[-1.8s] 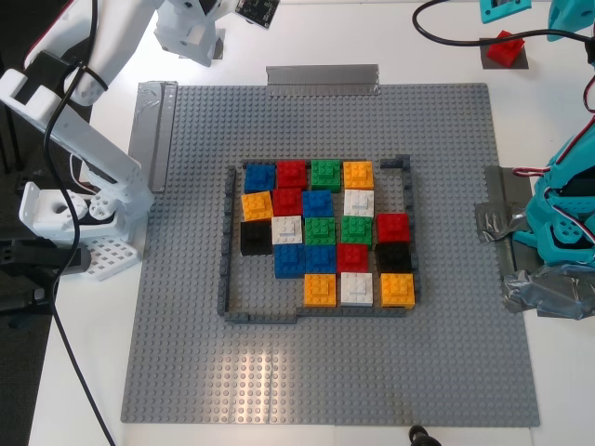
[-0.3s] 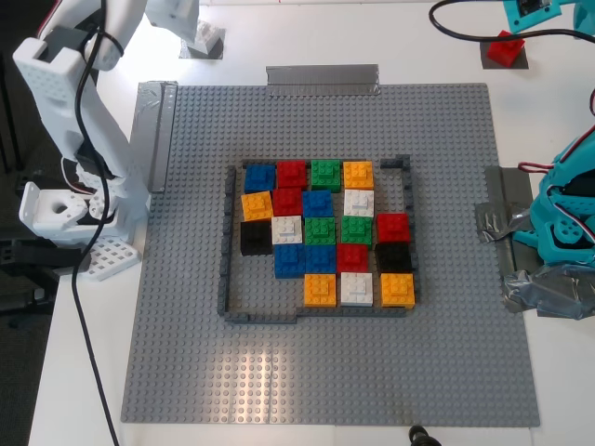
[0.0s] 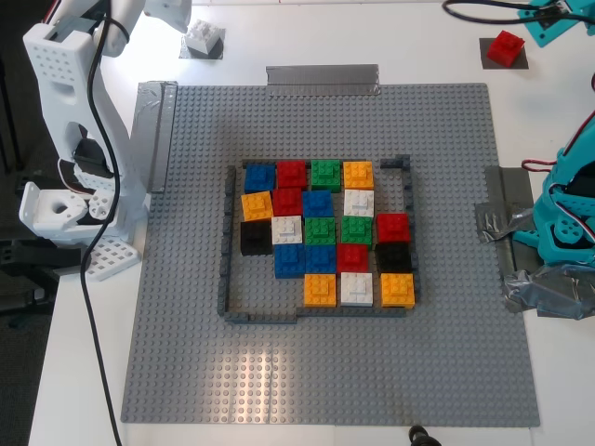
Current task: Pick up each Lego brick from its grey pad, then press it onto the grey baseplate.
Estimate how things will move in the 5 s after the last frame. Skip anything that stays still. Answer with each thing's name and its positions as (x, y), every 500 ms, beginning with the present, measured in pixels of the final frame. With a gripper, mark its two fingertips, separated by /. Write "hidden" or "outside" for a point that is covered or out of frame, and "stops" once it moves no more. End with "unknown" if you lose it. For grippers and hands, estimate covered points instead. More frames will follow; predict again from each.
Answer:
white Lego brick: (203, 37) (203, 37) (203, 37) (203, 37) (203, 37) (202, 36) (207, 31) (209, 21) (217, 50) (223, 109) (229, 182)
robot's left gripper: (586, 31)/(586, 31) (556, 34)/(553, 32) (517, 2)/outside (546, 18)/(539, 14) (534, 41)/(528, 38) (524, 48)/(508, 40) (517, 44)/(500, 32) (516, 47)/(499, 36) (514, 46)/(497, 35) (516, 49)/(500, 37) (516, 49)/(501, 38)
robot's right gripper: (186, 33)/(187, 31) (189, 31)/(197, 15) (198, 31)/(208, 13) (195, 38)/(204, 22) (197, 41)/(203, 29) (200, 38)/(203, 30) (206, 37)/(209, 30) (201, 12)/(205, 4) (208, 40)/(214, 32) (220, 105)/(228, 100) (216, 171)/(226, 169)

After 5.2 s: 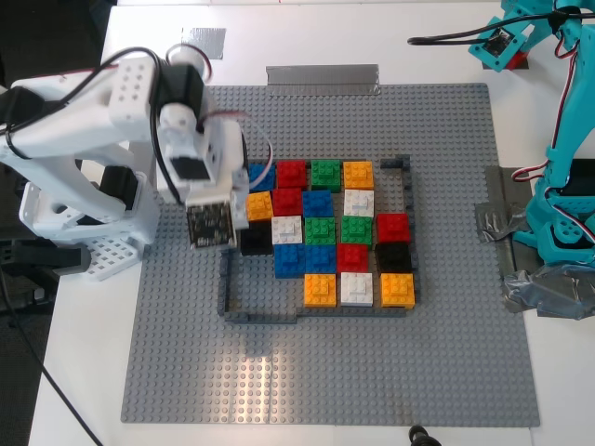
white Lego brick: (232, 215) (256, 274) (277, 296) (286, 297) (292, 290) (290, 286) stops
red Lego brick: (510, 52) (513, 49) (516, 33) hidden hidden (434, 148) hidden hidden hidden hidden hidden
robot's left gripper: (516, 49)/(507, 42) (515, 42)/(510, 37) (523, 30)/(518, 24) (481, 71)/(473, 68) (458, 108)/(449, 106) (441, 150)/(431, 149) (422, 164)/(413, 164) (411, 166)/(402, 165) (401, 161)/(393, 161) (393, 167)/(384, 167) (390, 166)/(382, 166)
robot's right gripper: (220, 203)/(230, 203) (228, 270)/(239, 271) (257, 291)/(268, 291) (273, 292)/(283, 292) (282, 281)/(292, 281) (273, 275)/(283, 275) (276, 279)/(299, 279) (264, 249)/(286, 248) (219, 186)/(220, 186) (219, 120)/(220, 120) (214, 65)/(214, 64)

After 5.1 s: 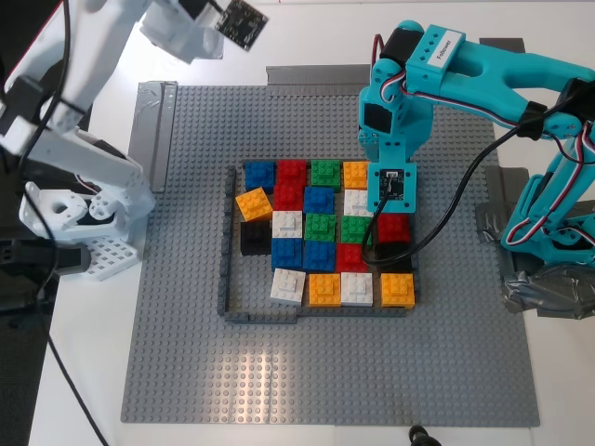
robot's left gripper: (390, 166)/(382, 166) (396, 163)/(387, 162) (396, 163)/(388, 163) (394, 162)/(385, 161) (394, 167)/(385, 166) (396, 171)/(387, 170) (395, 173)/(387, 173) (397, 181)/(388, 180) (395, 182)/(386, 181) (390, 181)/(382, 181) (390, 181)/(382, 180)
robot's right gripper: (213, 55)/(213, 55) (209, 40)/(210, 39) (212, 37)/(213, 37) (206, 31)/(207, 31) (201, 52)/(202, 51) (201, 67)/(201, 66) (208, 54)/(208, 53) (204, 50)/(204, 50) (203, 53)/(203, 52) stops

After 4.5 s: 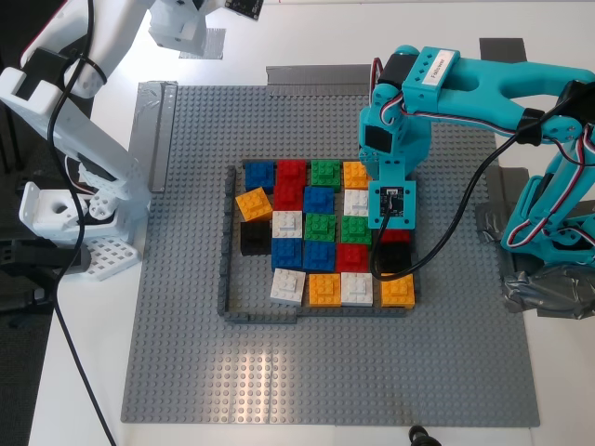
robot's left gripper: (390, 181)/(382, 181) (390, 181)/(382, 180) (390, 181)/(382, 180) (389, 178)/(380, 177) (387, 175)/(378, 174) (391, 179)/(382, 178) (388, 184)/(380, 183) (388, 184)/(380, 183) (390, 182)/(375, 180) (400, 99)/(393, 95) (540, 31)/(540, 31)

